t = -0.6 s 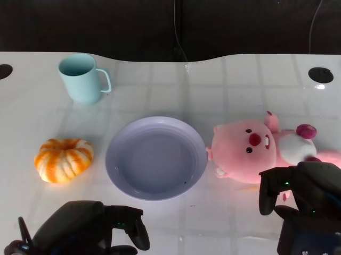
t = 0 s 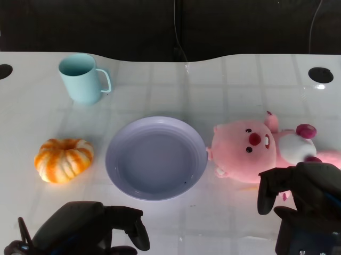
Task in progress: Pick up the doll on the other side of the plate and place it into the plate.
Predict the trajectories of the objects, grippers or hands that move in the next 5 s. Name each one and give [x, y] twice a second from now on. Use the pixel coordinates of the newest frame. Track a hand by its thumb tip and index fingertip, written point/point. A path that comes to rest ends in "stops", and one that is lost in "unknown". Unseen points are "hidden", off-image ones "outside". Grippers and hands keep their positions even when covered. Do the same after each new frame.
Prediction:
pink plush doll: [266, 151] [266, 151] [266, 151] [266, 151] [266, 151] [265, 144] [262, 138] [257, 132] [234, 116] [188, 112] [146, 126]
left robot hand: [135, 251]/[145, 248] [134, 251]/[145, 248] [133, 251]/[144, 247] [132, 252]/[143, 247] [133, 253]/[144, 249] [134, 254]/[145, 251] [135, 254]/[146, 253] [135, 254]/[147, 253] [136, 254]/[148, 251] [139, 254]/[151, 253] [143, 254]/[155, 254]
right robot hand: [275, 210]/[263, 212] [276, 200]/[266, 179] [277, 190]/[268, 146] [279, 182]/[271, 120] [282, 180]/[275, 122] [278, 168]/[275, 126] [276, 159]/[271, 124] [274, 152]/[267, 121] [255, 136]/[248, 104] [215, 129]/[204, 96] [178, 137]/[160, 106]

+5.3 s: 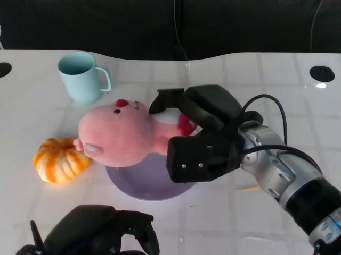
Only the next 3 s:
pink plush doll: [137, 133] [128, 134] stops
left robot hand: [144, 254]/[156, 254] [144, 254]/[155, 252] [144, 254]/[155, 252] [144, 252]/[155, 249] [139, 251]/[149, 249] [136, 251]/[147, 248] [136, 251]/[147, 248]
right robot hand: [173, 141]/[151, 112] [181, 156]/[158, 112] [215, 171]/[189, 126] [247, 187]/[221, 159] [261, 198]/[243, 196] [264, 200]/[251, 208] [262, 199]/[249, 207]

